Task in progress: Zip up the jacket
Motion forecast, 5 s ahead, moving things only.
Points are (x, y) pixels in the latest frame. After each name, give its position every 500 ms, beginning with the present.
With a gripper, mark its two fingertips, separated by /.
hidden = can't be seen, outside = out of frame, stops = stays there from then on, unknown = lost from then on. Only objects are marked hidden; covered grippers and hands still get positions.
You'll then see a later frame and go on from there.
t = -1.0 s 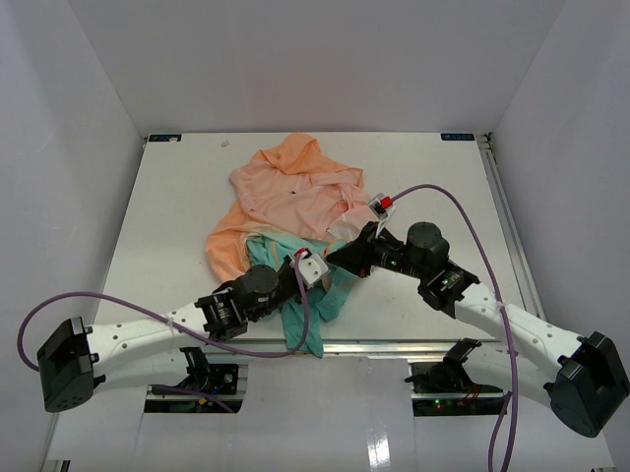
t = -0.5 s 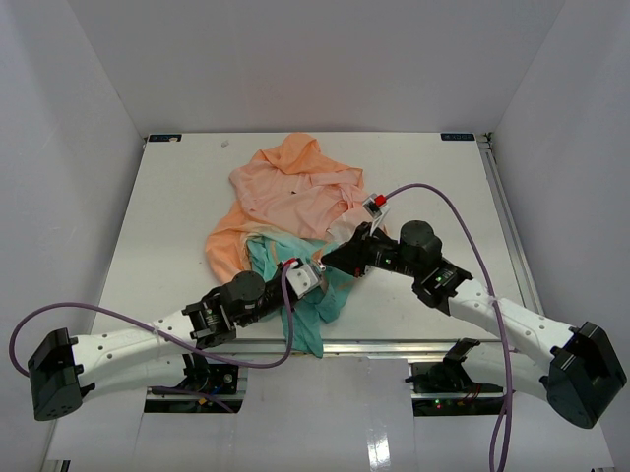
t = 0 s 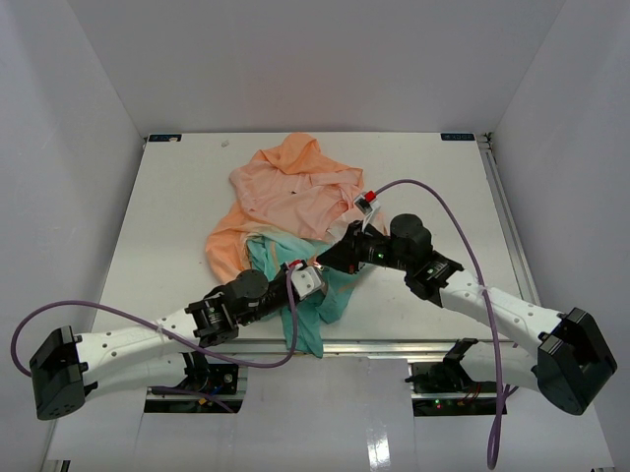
robot's left gripper: (322, 278)/(322, 278) (322, 281)/(322, 281) (329, 305)/(329, 305) (329, 310)/(329, 310) stops
robot's right gripper: (317, 256)/(317, 256) (317, 259)/(317, 259) (335, 260)/(342, 250) (336, 286)/(342, 267) (342, 305)/(347, 282) (338, 312)/(340, 295) (331, 321)/(333, 305) (329, 314)/(331, 298) (329, 303)/(330, 299) (331, 298)/(331, 298) (326, 294)/(326, 294)

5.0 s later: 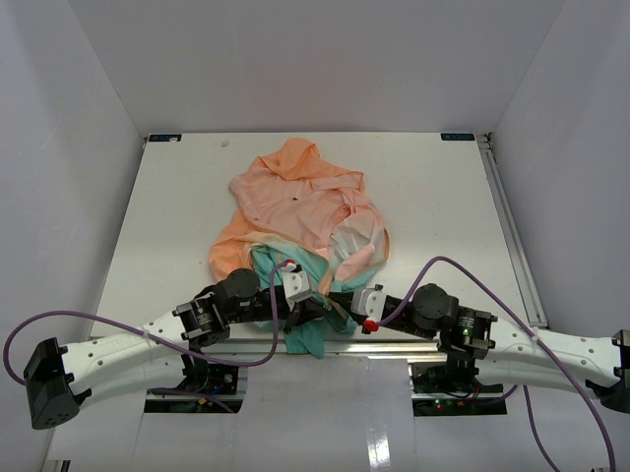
orange and teal jacket: (299, 237) (299, 237) (300, 240) (302, 250) (304, 260) (331, 244) (347, 227) (337, 220) (328, 222) (343, 227) (339, 233)
robot's left gripper: (329, 311)/(329, 311) (329, 313)/(329, 313) (327, 311)/(327, 311) (323, 313)/(323, 313) (311, 299)/(311, 299) (300, 276)/(300, 276) (259, 232)/(259, 232) (211, 223)/(211, 223) (202, 222)/(202, 222) (297, 255)/(297, 255) (325, 296)/(331, 314)
robot's right gripper: (327, 294)/(327, 294) (322, 297)/(322, 297) (324, 291)/(324, 291) (319, 283)/(319, 283) (346, 234)/(346, 234) (367, 142)/(367, 142) (408, 106)/(408, 106) (413, 103)/(413, 103) (420, 104)/(420, 104) (394, 90)/(394, 90) (351, 121)/(362, 115)

